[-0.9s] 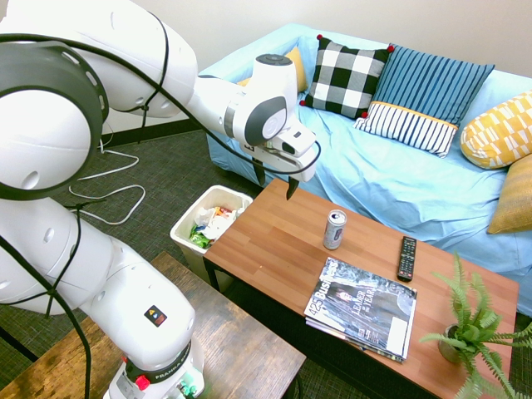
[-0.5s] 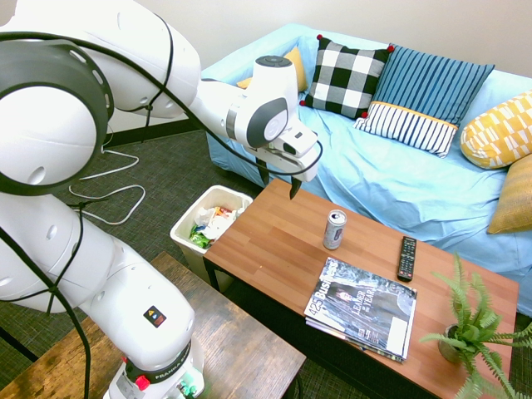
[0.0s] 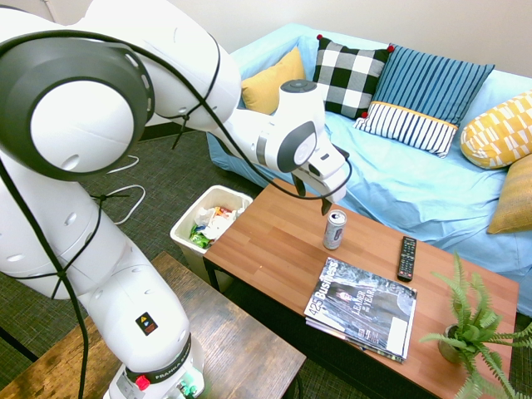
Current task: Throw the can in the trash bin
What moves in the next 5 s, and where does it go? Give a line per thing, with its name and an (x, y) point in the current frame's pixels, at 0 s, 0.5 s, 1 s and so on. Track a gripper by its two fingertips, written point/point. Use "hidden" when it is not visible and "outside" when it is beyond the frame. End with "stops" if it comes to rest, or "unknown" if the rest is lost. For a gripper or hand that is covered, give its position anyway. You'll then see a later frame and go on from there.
silver drink can: (334, 229) (334, 229) (334, 229) (334, 229) (334, 229) (335, 230) (328, 208) (297, 178) (278, 166) (244, 163) (220, 172)
gripper: (326, 211)/(306, 196) (347, 218)/(328, 201) (349, 222)/(331, 205) (349, 232)/(332, 216) (348, 231)/(332, 215) (345, 230)/(331, 216) (337, 208)/(326, 198) (304, 173)/(293, 166) (282, 161)/(270, 155) (245, 152)/(233, 148) (218, 172)/(207, 168)

